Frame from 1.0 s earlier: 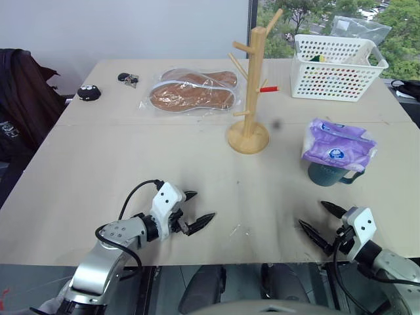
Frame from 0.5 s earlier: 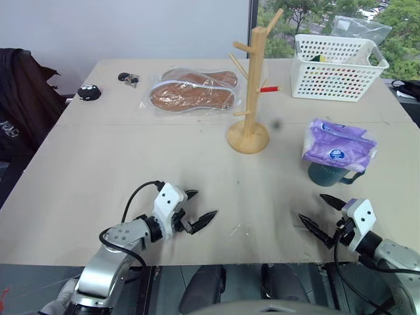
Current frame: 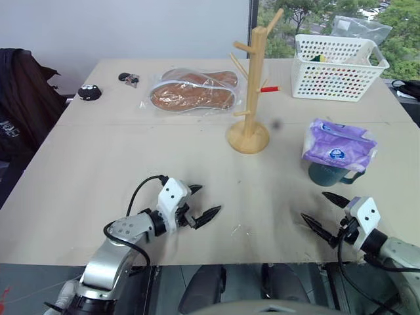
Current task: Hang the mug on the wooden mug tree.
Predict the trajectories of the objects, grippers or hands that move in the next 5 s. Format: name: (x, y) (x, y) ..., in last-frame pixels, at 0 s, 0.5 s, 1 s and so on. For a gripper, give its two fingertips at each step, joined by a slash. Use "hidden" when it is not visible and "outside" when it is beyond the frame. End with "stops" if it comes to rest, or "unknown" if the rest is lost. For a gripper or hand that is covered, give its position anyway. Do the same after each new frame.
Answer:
purple tissue pack: (339, 144) (339, 144) (339, 144) (338, 144) (346, 131) (396, 108) (412, 183) (405, 203) stops
left gripper: (203, 186)/(222, 206) (232, 162)/(247, 190) (239, 152)/(254, 183) (243, 144)/(259, 177) (246, 144)/(262, 178) (263, 152)/(274, 191) (272, 171)/(278, 208) (274, 171)/(280, 208) (271, 163)/(282, 197) (264, 156)/(279, 188) (258, 148)/(276, 177)
right gripper: (322, 192)/(301, 213) (345, 142)/(316, 176) (335, 135)/(312, 168) (324, 138)/(311, 163) (329, 139)/(327, 150) (383, 115)/(379, 127) (400, 179)/(395, 185) (389, 172)/(361, 179) (378, 168)/(347, 174) (369, 166)/(344, 171) (348, 154)/(342, 158)

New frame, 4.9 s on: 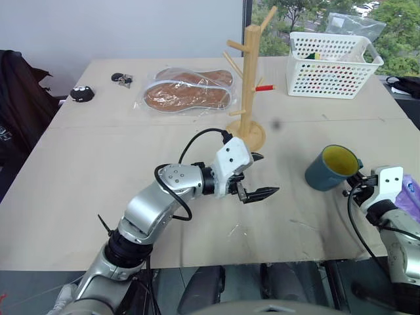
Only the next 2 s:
teal mug with yellow interior: (332, 168) (311, 125) (289, 111) (275, 106) (266, 106)
left gripper: (264, 157)/(280, 188) (230, 114)/(259, 133) (217, 112)/(250, 130) (217, 116)/(250, 134) (219, 119)/(251, 138)
right gripper: (354, 167)/(346, 170) (327, 104)/(325, 109) (295, 85)/(295, 90) (280, 79)/(280, 83) (272, 75)/(275, 87)

